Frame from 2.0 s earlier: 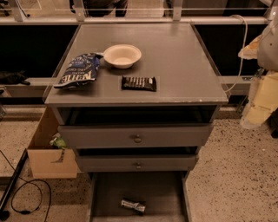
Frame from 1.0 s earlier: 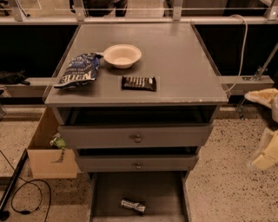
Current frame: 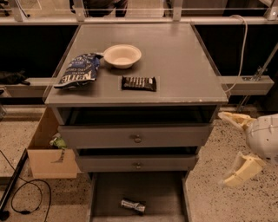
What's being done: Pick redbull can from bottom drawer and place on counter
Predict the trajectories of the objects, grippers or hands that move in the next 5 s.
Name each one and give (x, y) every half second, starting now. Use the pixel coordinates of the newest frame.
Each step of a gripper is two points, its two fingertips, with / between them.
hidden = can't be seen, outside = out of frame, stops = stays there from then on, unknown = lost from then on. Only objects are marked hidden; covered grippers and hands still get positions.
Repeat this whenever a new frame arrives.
robot gripper: (219, 114)/(221, 184) (211, 128)/(204, 191) (205, 139)/(194, 197) (199, 147)/(186, 201) (194, 151)/(180, 204) (183, 165)/(168, 212) (176, 172)/(160, 215) (174, 173)/(158, 214) (169, 173)/(152, 212) (162, 178)/(145, 214) (159, 182)/(141, 217)

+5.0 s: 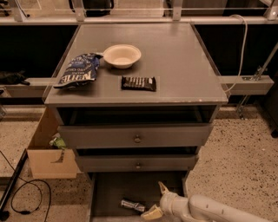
robot gripper: (159, 182)/(141, 217) (155, 184)/(138, 216) (149, 184)/(133, 215) (146, 185)/(131, 216) (143, 185)/(129, 216) (144, 188)/(130, 219) (144, 190)/(131, 220) (141, 193)/(131, 216) (138, 196)/(132, 211) (136, 199)/(132, 209) (139, 196)/(134, 206)

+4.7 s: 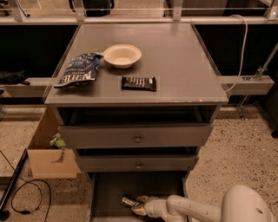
silver Red Bull can: (133, 203) (136, 200) (142, 199) (149, 199) (157, 199) (162, 187) (170, 174) (175, 166) (186, 155) (202, 138) (206, 127)
robot gripper: (136, 199)/(132, 209) (140, 194)/(135, 205) (146, 193)/(141, 205) (153, 193)/(149, 206) (161, 193)/(156, 207) (166, 180)/(162, 195) (173, 167)/(169, 183) (178, 158)/(174, 175) (189, 147)/(185, 164) (205, 129)/(201, 149) (209, 117)/(205, 138)

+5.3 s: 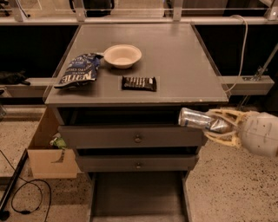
silver Red Bull can: (205, 121) (203, 85) (199, 66) (194, 56) (189, 46) (190, 41) (192, 42) (188, 45) (184, 48) (184, 52) (188, 61)
robot gripper: (208, 112)/(204, 133) (205, 75)/(203, 97) (201, 55)/(198, 78) (196, 45)/(192, 68) (192, 34)/(186, 58) (193, 31)/(188, 53) (196, 33)/(191, 54) (192, 36)/(187, 55) (190, 40)/(183, 59) (189, 45)/(183, 62) (192, 54)/(187, 70)

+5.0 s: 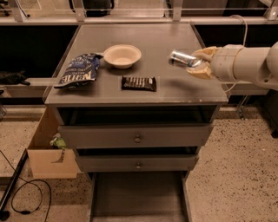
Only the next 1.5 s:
silver Red Bull can: (188, 61) (188, 66) stops
robot gripper: (192, 54)/(187, 70) (192, 59)/(186, 74) stops

